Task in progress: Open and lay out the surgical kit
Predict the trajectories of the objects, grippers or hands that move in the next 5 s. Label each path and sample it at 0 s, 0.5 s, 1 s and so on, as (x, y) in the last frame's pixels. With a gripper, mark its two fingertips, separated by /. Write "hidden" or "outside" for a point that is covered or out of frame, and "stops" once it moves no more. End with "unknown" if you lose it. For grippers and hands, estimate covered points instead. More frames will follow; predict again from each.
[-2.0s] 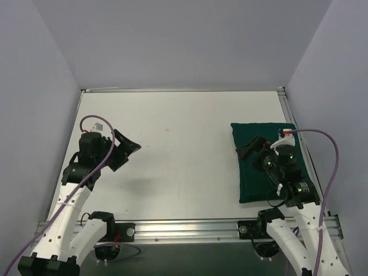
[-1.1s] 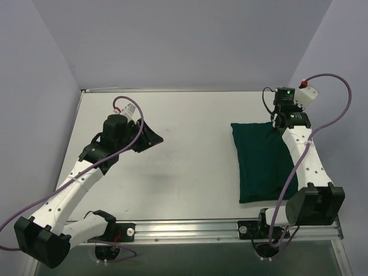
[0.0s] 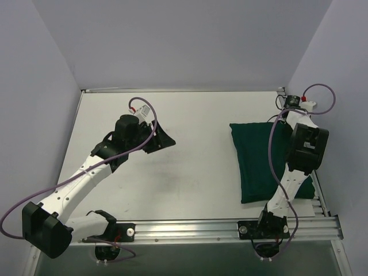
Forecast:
green surgical wrap cloth: (271, 162) (258, 155) (249, 153) (245, 152) (234, 153) (197, 158) (194, 159) (193, 159) (193, 153) (190, 139) (190, 135)
robot's left gripper: (167, 145)/(175, 142) (164, 146)/(173, 143) (163, 147)/(173, 143) (166, 149)/(176, 145) (156, 146)/(168, 141) (146, 150)/(157, 143) (143, 157)/(143, 157) (146, 170)/(146, 170) (150, 153)/(150, 153) (151, 129)/(151, 129) (133, 129)/(146, 123)
robot's right gripper: (301, 136)/(303, 136) (262, 123)/(264, 123) (255, 120)/(259, 121) (299, 145)/(301, 147) (282, 147)/(283, 149) (232, 139)/(234, 140) (240, 145)/(242, 146) (236, 148)/(237, 148) (232, 147)/(234, 147) (228, 136)/(230, 136) (231, 125)/(242, 128)

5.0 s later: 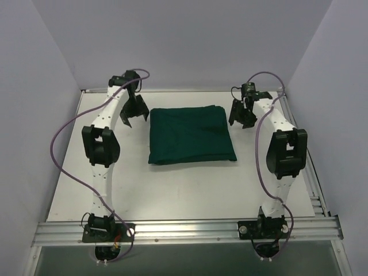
green surgical wrap cloth: (190, 135) (190, 135) (190, 135) (190, 135) (190, 135) (190, 135) (190, 135) (187, 130) (158, 133) (153, 139) (152, 140)
robot's left gripper: (132, 127)/(145, 121) (164, 123)/(179, 121) (174, 123)/(190, 122) (192, 128)/(201, 130) (203, 133)/(212, 136) (203, 135)/(213, 141) (204, 133)/(214, 138) (176, 124)/(176, 124) (63, 136)/(74, 130) (79, 142)/(98, 133) (90, 140)/(109, 132)
robot's right gripper: (231, 125)/(243, 127) (226, 144)/(238, 149) (224, 147)/(233, 151) (227, 147)/(229, 148) (223, 133)/(225, 134) (216, 131)/(217, 132) (214, 127)/(216, 129) (215, 117)/(227, 128) (184, 122)/(197, 125) (156, 144)/(171, 142) (150, 155)/(162, 151)

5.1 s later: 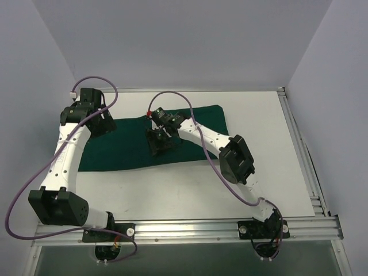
green surgical wrap cloth: (152, 140) (152, 140) (185, 133) (187, 138) (187, 139) (187, 136) (187, 128) (187, 119) stops
wire mesh instrument tray: hidden hidden (189, 135) (189, 135) (189, 135) (189, 134) (188, 126) (188, 118) (187, 113) stops
robot's left gripper: (90, 140)/(109, 131) (92, 139)/(111, 130) (99, 141)/(117, 133) (105, 144)/(111, 141) (113, 142)/(113, 142) (116, 138)/(116, 138) (117, 128)/(117, 128) (122, 116)/(122, 116) (118, 114)/(118, 114) (110, 115)/(110, 115) (110, 119)/(111, 119)
robot's right gripper: (152, 154)/(160, 152) (175, 129)/(177, 129) (291, 133)/(299, 136) (260, 110)/(263, 111) (244, 128)/(245, 129) (244, 126)/(245, 127) (243, 118)/(244, 119) (242, 110)/(243, 111) (241, 103)/(243, 104) (241, 103)/(243, 104) (237, 99)/(244, 106)

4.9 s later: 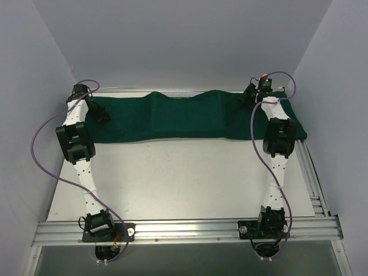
robot's left gripper: (110, 119)/(110, 119) (111, 120)/(112, 119) (114, 120)/(114, 120) (115, 121)/(115, 121) (115, 121)/(115, 121) (115, 121)/(115, 121) (115, 121)/(115, 121) (115, 122)/(115, 122) (113, 124)/(115, 121) (113, 129)/(116, 125) (116, 125)/(120, 120)
robot's right gripper: (238, 101)/(244, 106) (225, 90)/(235, 100) (218, 91)/(225, 100) (222, 93)/(222, 95) (221, 90)/(225, 96) (218, 90)/(220, 95) (218, 91)/(218, 91) (218, 90)/(219, 91) (219, 103)/(220, 104) (230, 134)/(242, 144) (240, 112)/(249, 117)

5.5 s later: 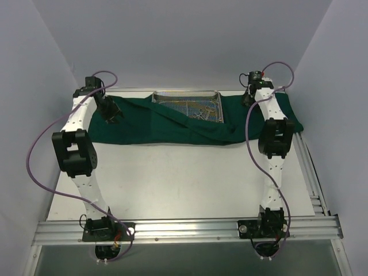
robot's left gripper: (120, 123)/(124, 119) (126, 128)/(131, 124) (128, 126)/(133, 121) (130, 127)/(134, 123) (130, 127)/(135, 123) (129, 123)/(134, 118) (131, 123)/(136, 118) (131, 120)/(136, 114) stops
robot's right gripper: (246, 107)/(256, 112) (254, 98)/(264, 103) (255, 101)/(265, 106) (255, 100)/(264, 104) (257, 102)/(264, 106) (261, 103)/(262, 104) (263, 99)/(266, 102) (255, 100)/(265, 106) (245, 112)/(253, 116) (252, 115)/(254, 116) (255, 117)/(257, 117)

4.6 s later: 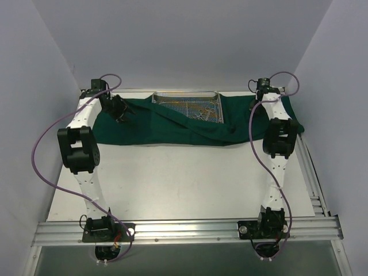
green surgical wrap cloth: (186, 120) (186, 120) (186, 120) (186, 120) (186, 120) (186, 123) (187, 128) (187, 141) (187, 145) (187, 147) (188, 150)
robot's left gripper: (132, 120)/(136, 115) (133, 119)/(138, 112) (140, 112)/(144, 105) (139, 108)/(141, 100) (135, 105)/(135, 105) (125, 118)/(125, 118) (111, 160)/(111, 160) (112, 189)/(112, 189) (114, 191)/(114, 191) (111, 192)/(114, 190) (98, 164)/(106, 156)
robot's right gripper: (253, 115)/(254, 116) (258, 114)/(260, 114) (258, 116)/(260, 117) (259, 113)/(261, 113) (262, 113)/(264, 114) (281, 124)/(283, 125) (288, 151)/(289, 152) (301, 167)/(303, 168) (304, 175)/(306, 176) (301, 183)/(308, 186) (270, 134)/(290, 138)

